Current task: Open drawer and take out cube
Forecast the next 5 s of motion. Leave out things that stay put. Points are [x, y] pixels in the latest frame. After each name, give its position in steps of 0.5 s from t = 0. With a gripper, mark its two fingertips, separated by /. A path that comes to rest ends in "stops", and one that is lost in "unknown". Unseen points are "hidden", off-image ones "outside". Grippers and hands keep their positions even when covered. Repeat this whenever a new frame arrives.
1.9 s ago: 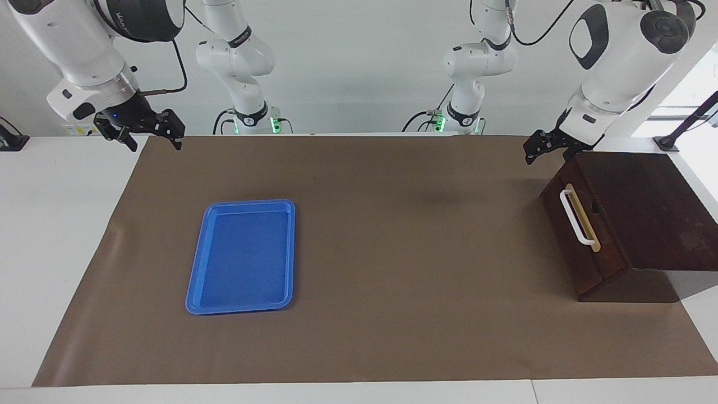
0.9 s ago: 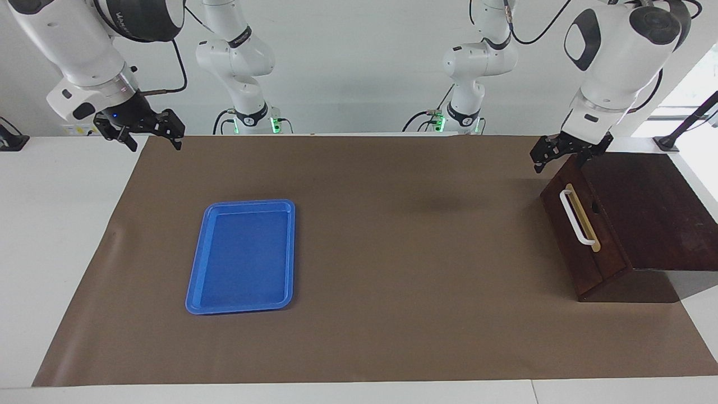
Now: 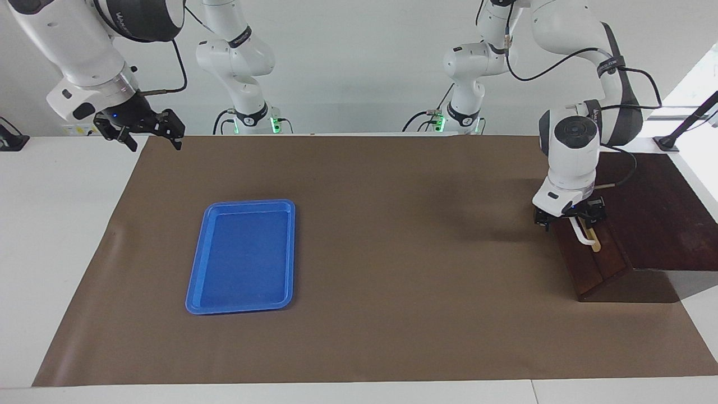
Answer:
yellow cube: hidden [583, 199] [554, 199] [542, 198] [544, 199] [544, 200] [544, 200] [544, 199] [544, 198] [545, 189] [513, 178]
wooden drawer with white handle: [617, 221] [606, 221] [576, 220] [565, 219] stops
robot's left gripper: [549, 229]/[587, 226] [533, 235]/[569, 231] [491, 237]/[525, 232] [480, 235]/[513, 230] [497, 224]/[532, 216] [552, 198]/[584, 181] [561, 205]/[571, 179] [556, 206]/[558, 179] [546, 209]/[546, 191] [563, 200]/[560, 184] [520, 191]/[512, 174]
robot's right gripper: [136, 148]/[177, 147] [137, 148]/[178, 147] [137, 148]/[178, 147] [136, 148]/[177, 147] [137, 148]/[178, 147] [137, 148]/[178, 146] [137, 148]/[178, 146] [136, 148]/[177, 146] [137, 148]/[178, 146] [148, 156]/[188, 146] [203, 164]/[232, 140]

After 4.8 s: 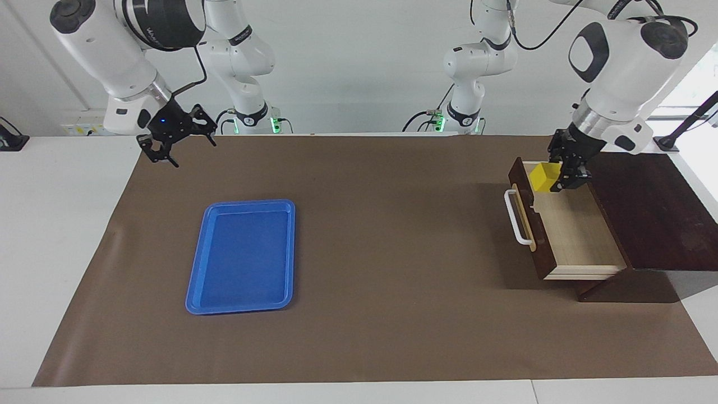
yellow cube: [545, 177] [452, 178] [425, 179] [405, 179] [400, 176] [398, 175] stops
robot's left gripper: [552, 189]/[545, 173] [459, 189]/[452, 173] [419, 189]/[413, 174] [415, 189]/[409, 174] [410, 186]/[403, 170] stops
robot's right gripper: [181, 164]/[215, 144] [247, 163]/[264, 134] [307, 156]/[305, 127] [365, 175]/[355, 153] [377, 185]/[369, 161] [389, 191]/[381, 165] [394, 188]/[385, 163] [399, 190]/[390, 165] [401, 190]/[392, 165] [401, 186]/[395, 171] [402, 186]/[396, 171]

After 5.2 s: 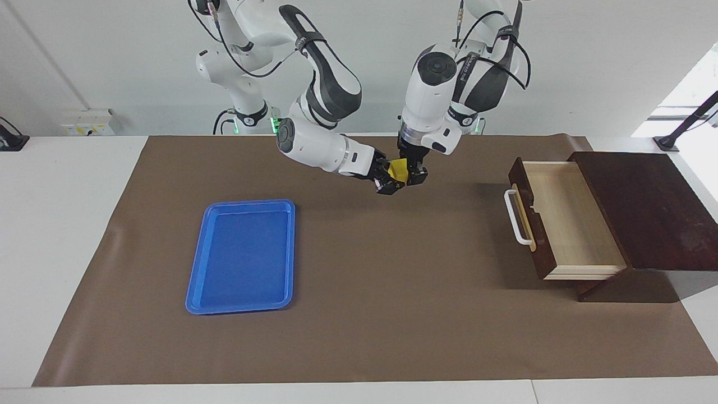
yellow cube: [398, 171] [403, 171] [378, 180] [329, 198] [280, 216] [262, 227] stops
wooden drawer with white handle: [568, 220] [568, 220] [569, 220] [579, 220] [614, 221] stops
robot's left gripper: [410, 184]/[403, 166] [442, 193]/[427, 166] [491, 216]/[477, 190] [539, 220]/[525, 193] [590, 217]/[571, 191] [584, 205]/[575, 178] [532, 183]/[555, 164] [520, 174]/[552, 164] [517, 166]/[550, 159] [516, 164]/[549, 158] [519, 161]/[554, 155]
robot's right gripper: [403, 186]/[397, 171] [404, 186]/[399, 171] [395, 188]/[390, 173] [330, 214]/[328, 197] [280, 231]/[280, 214] [266, 239]/[266, 223] [266, 240]/[265, 225] [265, 240]/[265, 225] [262, 244]/[262, 218] [263, 240]/[264, 214] [250, 222]/[254, 192]

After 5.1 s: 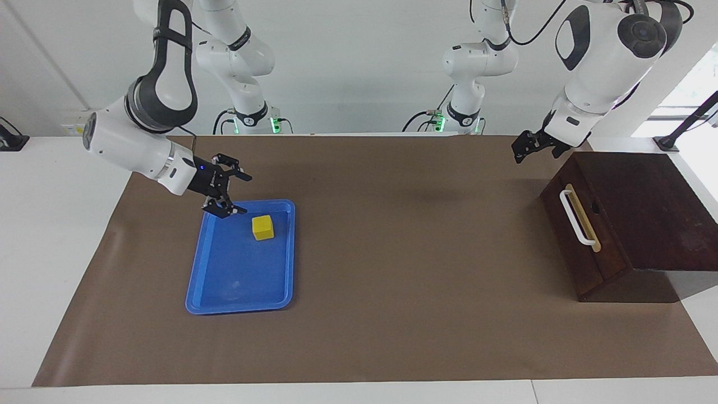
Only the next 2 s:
robot's right gripper: [246, 212]/[250, 182] [206, 187]/[221, 154] [169, 154]/[200, 126] [141, 132]/[185, 121] [148, 141]/[190, 137]

